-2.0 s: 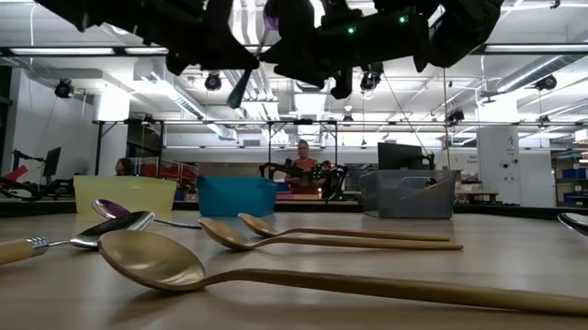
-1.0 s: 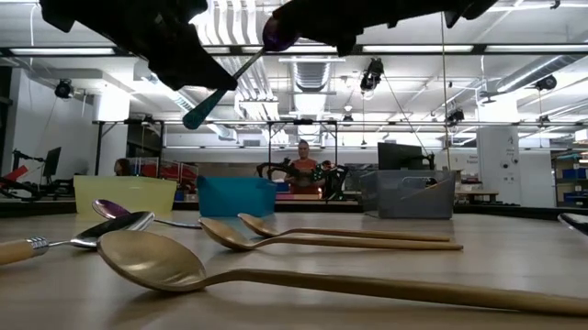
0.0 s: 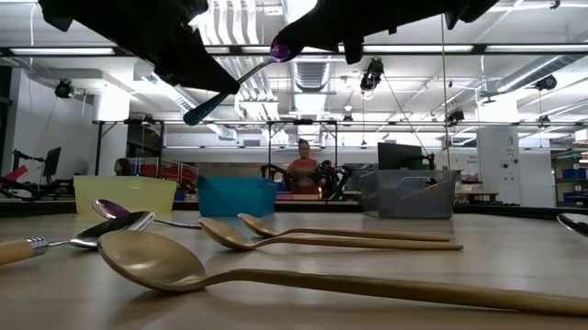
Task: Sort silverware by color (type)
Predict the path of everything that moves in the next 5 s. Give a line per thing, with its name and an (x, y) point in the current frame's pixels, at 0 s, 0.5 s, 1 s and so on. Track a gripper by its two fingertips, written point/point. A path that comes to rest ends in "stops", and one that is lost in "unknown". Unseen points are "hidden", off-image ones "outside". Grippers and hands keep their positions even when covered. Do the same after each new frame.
iridescent purple spoon with teal handle: (241, 82) (256, 103) (263, 111) (262, 110) (261, 110) (258, 109) (240, 113) (217, 134) (213, 160) (212, 165) hidden
robot's left gripper: (235, 90)/(236, 88) (257, 61)/(264, 58) (282, 90)/(291, 91) (280, 97)/(286, 98) (282, 101)/(283, 101) (281, 98)/(281, 98) (248, 107)/(248, 107) (229, 142)/(229, 142) (222, 168)/(222, 168) (229, 180)/(229, 180) (232, 186)/(232, 187)
robot's right gripper: (281, 39)/(282, 40) (300, 71)/(300, 71) (299, 75)/(300, 75) (299, 75)/(300, 76) (299, 76)/(299, 76) (297, 73)/(303, 77) (317, 56)/(330, 64) (351, 74)/(362, 77) (355, 83)/(365, 83) (358, 85)/(368, 84) (360, 85)/(371, 83)

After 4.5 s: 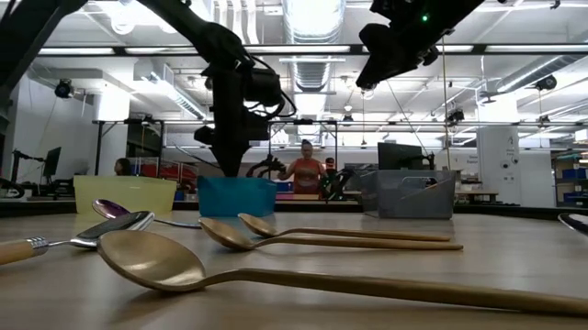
silver spoon with wooden handle: (577, 224) (577, 224) (577, 224) (577, 224) (577, 224) (577, 224) (577, 224) (577, 224) (576, 224) (572, 225) (559, 195)
robot's left gripper: (229, 180)/(229, 180) (232, 186)/(232, 187) (237, 186)/(239, 186) (241, 162)/(243, 163) (234, 120)/(235, 120) (233, 97)/(233, 97) (233, 91)/(233, 91) (233, 95)/(233, 95) (235, 106)/(234, 106) stops
robot's right gripper: (358, 85)/(368, 84) (360, 85)/(371, 83) (360, 85)/(371, 83) (360, 85)/(371, 84) (344, 103)/(354, 114) (361, 139)/(376, 154) (556, 141)/(564, 144) outside outside outside outside

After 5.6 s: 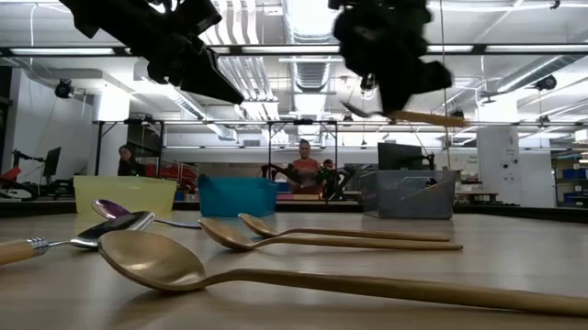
silver spoon with wooden handle: (404, 115) (361, 114) (361, 140) (395, 155) (429, 170) (419, 189) (409, 208) stops
robot's left gripper: (240, 100)/(239, 100) (246, 89)/(246, 89) (242, 94)/(242, 95) (242, 95)/(242, 96) (242, 95)/(242, 95) (242, 95)/(242, 95) (242, 95)/(242, 95) (238, 100)/(239, 101) (190, 148)/(191, 148) (102, 163)/(104, 161) outside
robot's right gripper: (386, 117)/(389, 119) (356, 116)/(358, 117) (359, 141)/(361, 142) (401, 152)/(403, 153) (428, 172)/(429, 173) (421, 178)/(423, 178) (417, 179)/(422, 180) (388, 147)/(393, 149) (342, 88)/(345, 93) (351, 90)/(353, 94) (350, 107)/(351, 110)

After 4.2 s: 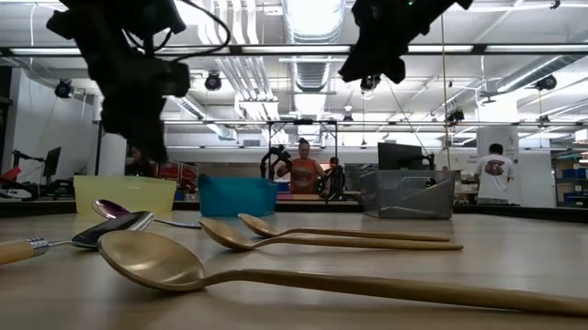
silver spoon with wooden handle: hidden hidden hidden hidden hidden hidden hidden hidden (119, 106) (233, 99) (257, 102)
robot's left gripper: (160, 162)/(161, 161) (40, 150)/(41, 147) outside outside outside outside outside outside (156, 90)/(157, 90) (255, 93)/(256, 93) (258, 100)/(259, 100)
robot's right gripper: (342, 76)/(344, 81) (353, 99)/(354, 103) (351, 110)/(352, 112) (350, 109)/(351, 111) (348, 107)/(349, 109) (348, 107)/(349, 109) (347, 106)/(348, 108) (347, 106)/(348, 108) (327, 92)/(329, 94) (330, 101)/(332, 105) (301, 74)/(309, 90)

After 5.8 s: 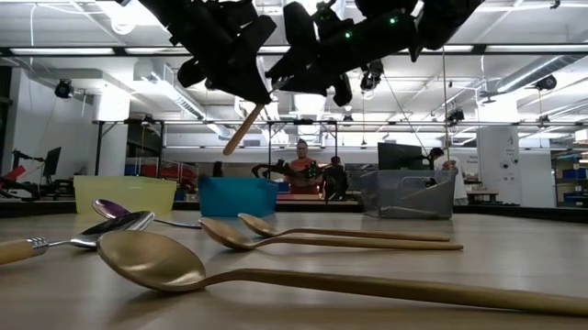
silver spoon with wooden handle: (261, 105) (268, 108) (298, 115) (334, 116) (350, 106) (350, 107) (351, 107) (353, 110) (354, 103) (349, 66) (336, 65)
robot's left gripper: (263, 101)/(264, 101) (263, 101)/(266, 100) (265, 96)/(272, 94) (302, 55)/(305, 47) (321, 38)/(324, 29) (333, 42)/(334, 37) (331, 42)/(331, 42) (329, 37)/(329, 37) (311, 15)/(313, 6) (292, 78)/(294, 64) (332, 95)/(338, 82)
robot's right gripper: (269, 78)/(278, 87) (275, 81)/(275, 82) (295, 90)/(295, 90) (318, 77)/(318, 77) (321, 70)/(320, 70) (322, 74)/(322, 75) (321, 74)/(321, 74) (319, 78)/(319, 78) (332, 88)/(332, 88) (323, 28)/(323, 28) (315, 28)/(315, 28)

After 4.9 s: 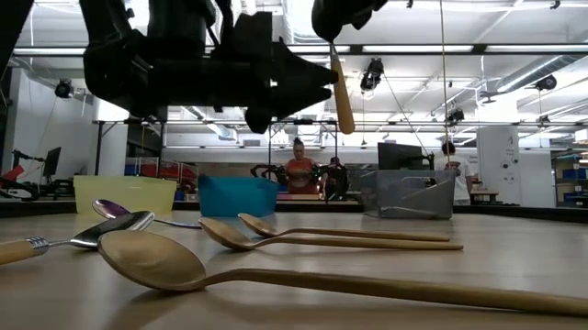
silver spoon with wooden handle: (336, 65) (335, 64) (333, 64) (325, 62) (307, 65) (306, 67) (306, 68) (311, 66) (337, 61) (375, 112) (394, 143)
robot's left gripper: (328, 92)/(333, 78) (342, 94)/(348, 84) (344, 91)/(345, 90) (336, 90)/(337, 89) (318, 83)/(319, 82) (315, 80)/(316, 79) (315, 80)/(316, 79) (311, 82)/(320, 74) (270, 56)/(281, 45) (225, 39)/(235, 30) (221, 39)/(232, 30)
robot's right gripper: (315, 29)/(315, 29) (315, 28)/(315, 28) (312, 30)/(312, 31) (309, 24)/(312, 31) (321, 27)/(328, 35) (298, 54)/(311, 58) (296, 59)/(301, 61) (303, 54)/(305, 55) (329, 61)/(330, 62) (380, 125)/(382, 126) (409, 158)/(411, 159)

